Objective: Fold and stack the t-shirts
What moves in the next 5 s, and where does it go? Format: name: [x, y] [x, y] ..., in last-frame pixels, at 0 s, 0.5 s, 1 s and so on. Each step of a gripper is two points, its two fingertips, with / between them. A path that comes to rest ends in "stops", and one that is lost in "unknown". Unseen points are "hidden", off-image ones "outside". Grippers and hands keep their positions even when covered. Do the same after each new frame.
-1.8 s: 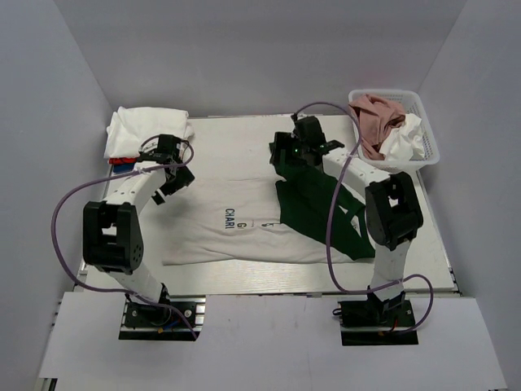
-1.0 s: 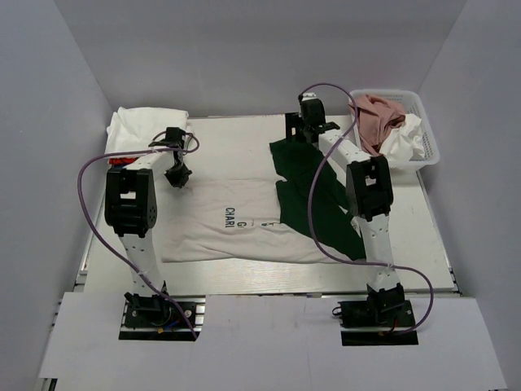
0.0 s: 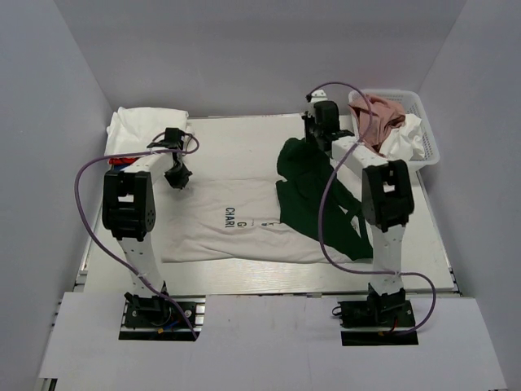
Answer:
white and green t-shirt: [269, 215] [267, 216] [267, 223] [267, 228] stops
robot's left gripper: [182, 187]/[182, 187] [171, 177]/[171, 177] [170, 195]/[170, 195] [168, 214]/[173, 210] [156, 236]/[174, 215] [169, 226]/[181, 212] [171, 200]/[171, 200] [155, 234]/[169, 222] [161, 222]/[181, 203] [181, 240]/[201, 224] [179, 241]/[200, 224]
robot's right gripper: [308, 132]/[308, 132] [331, 137]/[331, 137] [341, 169]/[341, 169] [345, 206]/[345, 206] [334, 224]/[358, 230] [317, 214]/[339, 216] [314, 216]/[336, 217] [314, 223]/[335, 223] [313, 219]/[334, 218] [304, 208]/[325, 209] [309, 219]/[309, 219]

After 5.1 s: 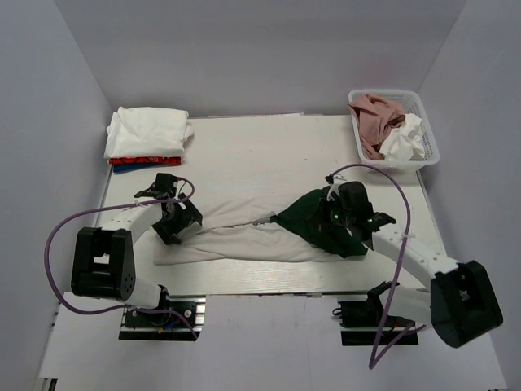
white and green t-shirt: [264, 229] [262, 229] [261, 229] [261, 230] [261, 230] [261, 231] [261, 231] [258, 226] [245, 210] stops
robot's left gripper: [179, 241]/[199, 224] [177, 240]/[198, 224] [176, 240]/[196, 224] [175, 239]/[196, 224] [175, 239]/[196, 223] [174, 237]/[194, 221] [179, 192]/[202, 178] [191, 234]/[217, 227] [201, 243]/[226, 237] [227, 243]/[253, 238] [255, 185]/[278, 195]
robot's right gripper: [309, 222]/[309, 222] [290, 262]/[304, 256] [293, 234]/[313, 227] [282, 256]/[300, 249] [274, 258]/[290, 248] [273, 229]/[294, 221] [300, 227]/[325, 229] [311, 239]/[334, 245] [300, 189]/[322, 194] [280, 160]/[301, 162] [306, 158]/[330, 162]

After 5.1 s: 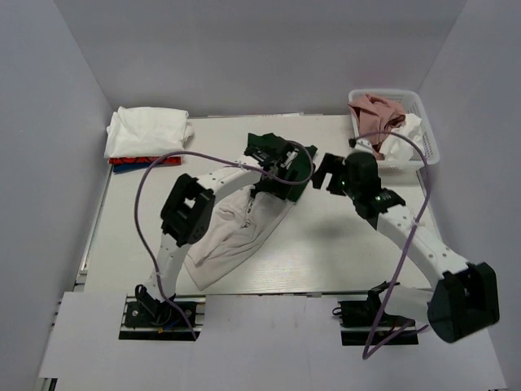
white and green t-shirt: [247, 208] [255, 202] [269, 187] [256, 178] [256, 178] [256, 178] [256, 181] [255, 184] stops
robot's left gripper: [259, 186]/[281, 197] [268, 176]/[288, 187] [272, 152]/[294, 154] [256, 137]/[279, 137] [204, 204]/[230, 200] [203, 243]/[226, 238] [215, 243]/[216, 243] [201, 246]/[226, 240] [204, 235]/[230, 230] [236, 243]/[259, 243] [245, 251]/[255, 252]
robot's right gripper: [313, 176]/[336, 180] [315, 210]/[338, 213] [304, 226]/[325, 222] [288, 242]/[308, 236] [261, 256]/[277, 240] [261, 250]/[277, 236] [279, 245]/[279, 245] [264, 259]/[270, 250] [264, 258]/[264, 258] [272, 262]/[272, 262] [274, 264]/[275, 264]

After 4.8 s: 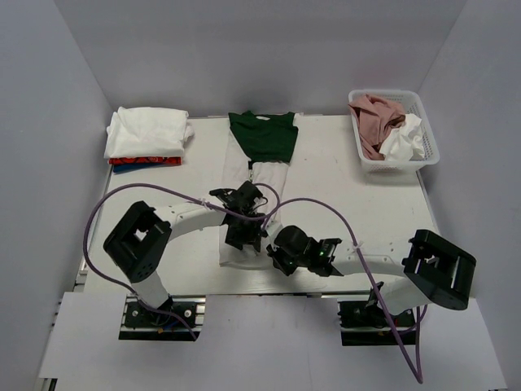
white and green t-shirt: [256, 187] [256, 187] [256, 187] [255, 187] [256, 187] [256, 187] [256, 187] [256, 187] [257, 186] [259, 168] [256, 164]
robot's left gripper: [243, 248]/[260, 250] [241, 250]/[241, 250] [218, 240]/[218, 240] [211, 236]/[212, 236] [237, 250]/[238, 251] [230, 247]/[256, 255] [197, 270]/[224, 266] [225, 264]/[228, 264] [226, 260]/[226, 260] [232, 211]/[232, 211] [233, 175]/[233, 175]
robot's right gripper: [274, 264]/[275, 264] [275, 264]/[275, 264] [275, 264]/[275, 264] [275, 264]/[275, 263] [274, 264]/[275, 263] [273, 270]/[282, 260] [270, 266]/[291, 253] [268, 271]/[290, 262] [273, 267]/[273, 267] [271, 219]/[271, 219] [276, 178]/[276, 178]

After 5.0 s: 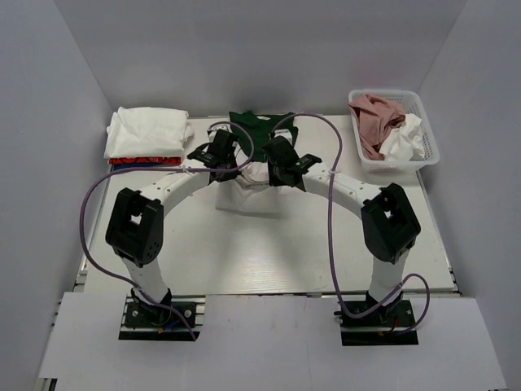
white and green t-shirt: [256, 165] [256, 160] [257, 160] [257, 160] [258, 167] [259, 182] stops
robot's left gripper: [233, 175]/[233, 175] [228, 165]/[239, 162] [207, 176]/[231, 171] [209, 202]/[222, 197] [222, 201]/[222, 201] [223, 206]/[223, 206] [224, 184]/[224, 184] [227, 156]/[227, 156] [215, 152]/[235, 145] [222, 179]/[241, 177] [233, 180]/[244, 179]
robot's right gripper: [276, 178]/[276, 178] [272, 167]/[281, 166] [260, 174]/[282, 173] [264, 200]/[284, 205] [272, 203]/[272, 203] [283, 218]/[283, 218] [285, 198]/[285, 198] [284, 173]/[284, 173] [276, 150]/[294, 157] [283, 161]/[302, 167] [290, 175]/[309, 180]

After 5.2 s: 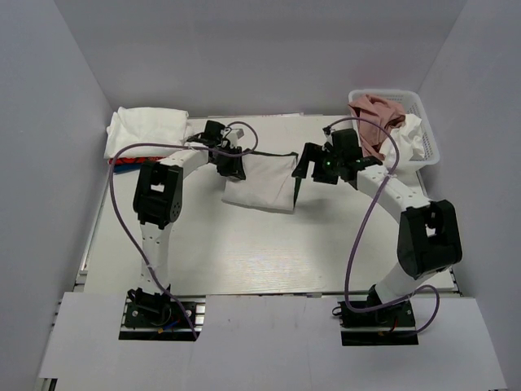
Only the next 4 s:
white and green t-shirt: [260, 182] [249, 177] [202, 144] [174, 126] [161, 128] [157, 130] [154, 132] stops
robot's left gripper: [241, 178]/[245, 178] [228, 167]/[230, 168] [189, 125]/[191, 126] [149, 106]/[151, 107] [130, 121]/[132, 122] [111, 119]/[136, 120] [102, 116]/[128, 112] [176, 145]/[201, 138] [186, 183]/[211, 176]
robot's right gripper: [293, 174]/[314, 178] [313, 173]/[336, 177] [314, 175]/[338, 179] [314, 177]/[338, 181] [310, 175]/[332, 179] [308, 174]/[330, 177] [307, 173]/[329, 177] [314, 193]/[336, 196] [313, 198]/[333, 201]

